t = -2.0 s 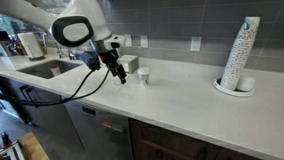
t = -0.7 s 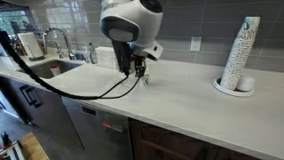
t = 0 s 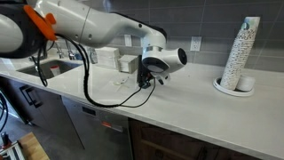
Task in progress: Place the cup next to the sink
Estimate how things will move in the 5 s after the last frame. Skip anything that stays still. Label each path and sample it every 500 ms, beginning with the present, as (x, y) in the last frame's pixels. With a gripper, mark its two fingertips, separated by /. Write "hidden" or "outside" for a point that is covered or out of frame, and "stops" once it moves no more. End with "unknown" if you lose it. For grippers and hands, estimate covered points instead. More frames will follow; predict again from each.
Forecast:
gripper: (139, 86)/(140, 73) (141, 86)/(142, 73) (141, 82)/(146, 71) (145, 82)/(154, 74) (147, 79)/(157, 74) (147, 81)/(157, 77) (146, 81)/(156, 77) (142, 87)/(151, 83) (140, 86)/(149, 82) (139, 86)/(147, 83) (140, 85)/(147, 83)

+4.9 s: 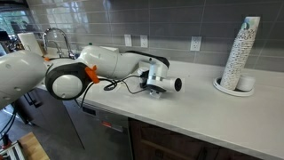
white patterned paper cup with lid: (143, 76) (134, 69) (124, 62) (109, 57) (99, 55) (95, 55) (92, 55) (88, 56) (85, 59) (83, 60) (79, 60)
gripper: (140, 85)/(147, 83) (139, 80)/(145, 77) (127, 72)/(133, 69) (111, 66)/(116, 63) (98, 60)/(103, 57) (99, 60)/(104, 57) (88, 58)/(93, 56) (80, 61)/(85, 60) (81, 66)/(86, 64) (80, 65)/(85, 63) (75, 63)/(80, 62)

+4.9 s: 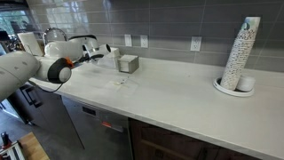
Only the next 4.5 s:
white patterned paper cup with lid: (80, 60) (77, 62) (77, 64) (76, 66) stops
gripper: (77, 63)/(81, 62) (72, 65)/(77, 63) (73, 69)/(78, 68) (74, 72)/(79, 71) (75, 74)/(81, 72) (74, 74)/(82, 73) (78, 74)/(86, 74) (80, 67)/(90, 66) (66, 62)/(74, 61) (58, 57)/(65, 59)

